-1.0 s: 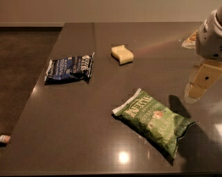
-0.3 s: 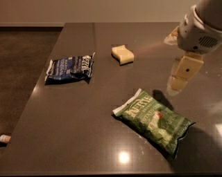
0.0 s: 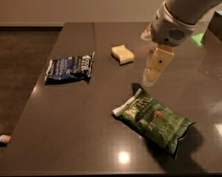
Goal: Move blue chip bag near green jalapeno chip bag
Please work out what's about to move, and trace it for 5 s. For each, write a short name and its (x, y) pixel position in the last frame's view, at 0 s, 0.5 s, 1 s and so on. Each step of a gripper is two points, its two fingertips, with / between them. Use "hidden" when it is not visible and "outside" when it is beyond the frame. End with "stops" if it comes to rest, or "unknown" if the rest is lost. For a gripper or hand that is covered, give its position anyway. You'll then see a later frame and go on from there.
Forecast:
blue chip bag: (69, 69) (69, 69) (69, 69) (69, 69) (69, 69) (68, 70) (73, 70) (85, 66) (100, 64) (117, 71) (125, 76)
robot gripper: (148, 84)/(142, 37) (113, 78)/(110, 35) (91, 77)/(90, 36) (81, 78)/(81, 39) (80, 81)/(82, 44) (82, 78)/(83, 62) (86, 73)/(87, 66) (97, 65)/(98, 59) (113, 63)/(114, 57) (130, 70)/(131, 64) (139, 75)/(139, 69)

